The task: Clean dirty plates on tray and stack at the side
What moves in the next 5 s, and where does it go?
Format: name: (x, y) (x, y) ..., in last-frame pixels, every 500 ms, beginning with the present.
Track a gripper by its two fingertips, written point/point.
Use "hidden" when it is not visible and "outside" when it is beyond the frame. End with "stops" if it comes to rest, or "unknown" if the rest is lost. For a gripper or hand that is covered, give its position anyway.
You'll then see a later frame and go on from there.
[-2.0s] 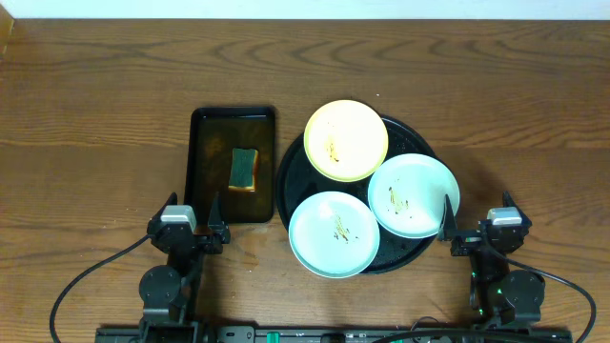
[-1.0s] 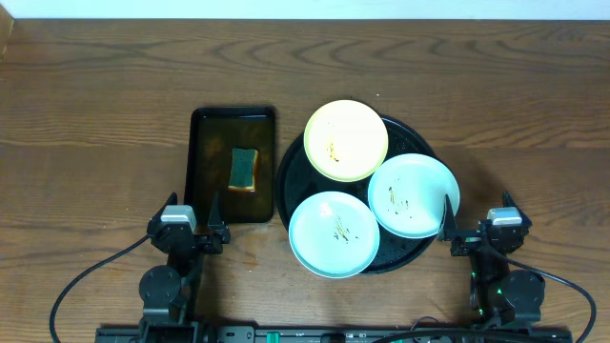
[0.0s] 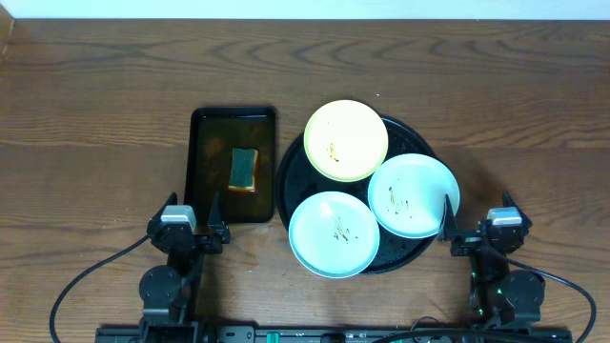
robot's left gripper: (177, 196)/(216, 195) (177, 197)/(216, 195) (174, 198)/(214, 194) (184, 194)/(223, 189) (181, 156)/(229, 150) (220, 154)/(255, 153) (234, 174)/(261, 174) (235, 173)/(257, 173) (233, 171)/(254, 171) (235, 171)/(251, 172) (240, 173)/(242, 173)
robot's right gripper: (448, 196)/(502, 195) (448, 196)/(501, 195) (447, 194)/(497, 198) (437, 185)/(486, 189) (433, 178)/(480, 180) stops

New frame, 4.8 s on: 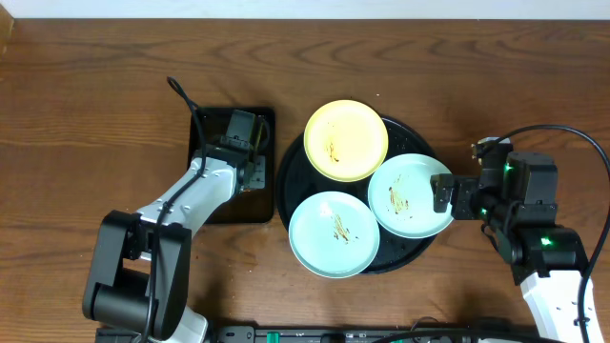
green and orange sponge: (245, 170) hidden hidden hidden hidden hidden hidden (239, 145) (282, 146) (325, 148) (374, 165)
yellow plate: (346, 140) (346, 140) (346, 140) (346, 140) (336, 137) (335, 138) stops
light blue plate: (414, 195) (414, 195) (414, 195) (414, 195) (404, 191) stops
robot's left gripper: (239, 173)/(243, 173) (238, 174)/(240, 174) (235, 164)/(237, 164) (236, 165)/(238, 165) (236, 165)/(238, 165) (236, 160)/(238, 160) (221, 122)/(223, 121) (234, 154)/(236, 154) (257, 176)/(259, 176) (323, 149)/(324, 149) (380, 166)/(381, 167)
robot's right gripper: (434, 178)/(481, 180) (441, 181)/(478, 183) (443, 187)/(461, 189) (447, 191)/(459, 193) (447, 190)/(447, 190) stops

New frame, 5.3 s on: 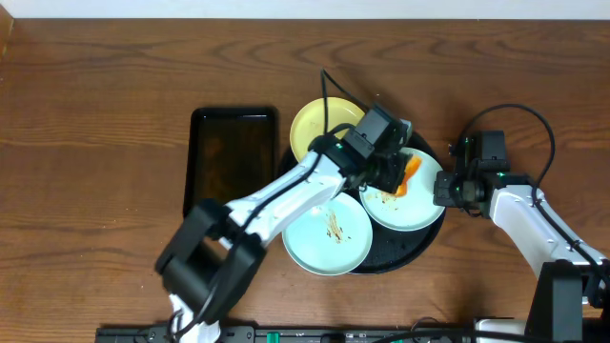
green and orange sponge: (404, 175) (405, 199) (380, 188) (385, 157) (383, 157) hidden (405, 175) (399, 191) hidden hidden (277, 149)
robot's left gripper: (397, 175)/(399, 176) (402, 199)/(403, 200) (373, 183)/(374, 184) (372, 155)/(374, 156) (361, 163)/(363, 163) (358, 159)/(360, 160) (400, 182)/(402, 183) (385, 181)/(387, 182) (366, 170)/(368, 171) (331, 159)/(333, 160) (273, 144)/(275, 144)
robot's right gripper: (445, 191)/(445, 191) (445, 191)/(445, 191) (443, 193)/(443, 193) (440, 193)/(443, 194) (434, 192)/(442, 194) (437, 193)/(437, 193) (437, 193)/(437, 193) (436, 194)/(436, 194) (436, 194)/(436, 194) (436, 187)/(436, 187) (432, 190)/(435, 190)

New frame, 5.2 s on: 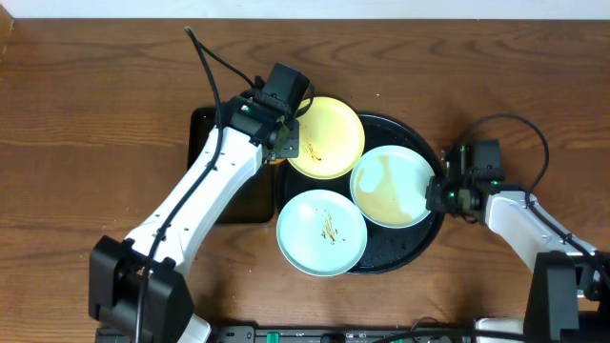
light blue plate: (394, 187) (399, 180) (408, 172) (422, 162) (412, 151) (414, 148) (480, 140) (498, 158) (509, 169) stops
robot's right gripper: (430, 196)/(433, 196) (431, 191)/(431, 191) (457, 166)/(457, 166) (465, 154)/(465, 154) (446, 135)/(446, 135) (450, 136)/(450, 136) (534, 152)/(534, 152) (557, 185)/(559, 187) (470, 167)/(484, 176) (360, 240)/(376, 242) (355, 250)/(364, 252)

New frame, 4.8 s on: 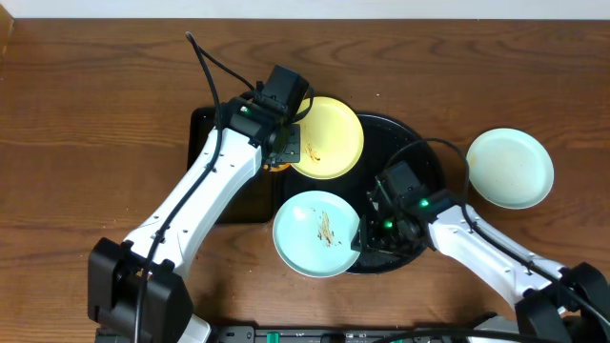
green and orange sponge: (278, 153) (293, 158) (328, 170) (371, 187) (378, 206) (384, 223) (377, 220) (353, 189) (326, 165) (281, 164) (281, 164)
light blue plate: (318, 233) (329, 232) (351, 223) (367, 216) (367, 216) (367, 216) (367, 216) (368, 216) (372, 215) (373, 211) (377, 206)
robot's left gripper: (272, 149)/(274, 149) (271, 150)/(273, 150) (290, 153)/(292, 153) (366, 189)/(368, 189) (387, 213)/(388, 213) (386, 220)/(387, 221) (378, 222)/(379, 222) (346, 192)/(347, 192) (320, 168)/(322, 168) (275, 160)/(277, 160) (275, 160)/(277, 160)
robot's right gripper: (352, 246)/(367, 249) (367, 243)/(367, 243) (405, 221)/(405, 221) (410, 218)/(410, 218) (410, 218)/(410, 218) (410, 218)/(410, 218) (410, 219)/(410, 219) (410, 219)/(410, 219) (412, 219)/(415, 219) (413, 211)/(413, 211) (445, 169)/(445, 169)

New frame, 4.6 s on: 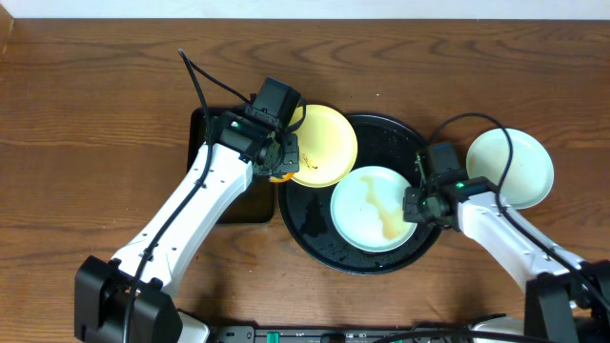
light blue plate: (375, 209) (377, 205) (381, 205) (384, 206) (385, 206) (383, 204) (388, 192) (412, 174) (418, 161) (425, 148) (465, 153)
robot's right gripper: (417, 209)/(417, 209) (441, 173)/(444, 173) (420, 213)/(421, 213) (401, 208)/(420, 211) (432, 195)/(439, 197) (425, 212)/(425, 212) (426, 188)/(426, 188) (466, 168)/(466, 168) (454, 149)/(454, 149) (460, 143)/(460, 143) (540, 160)/(540, 160)

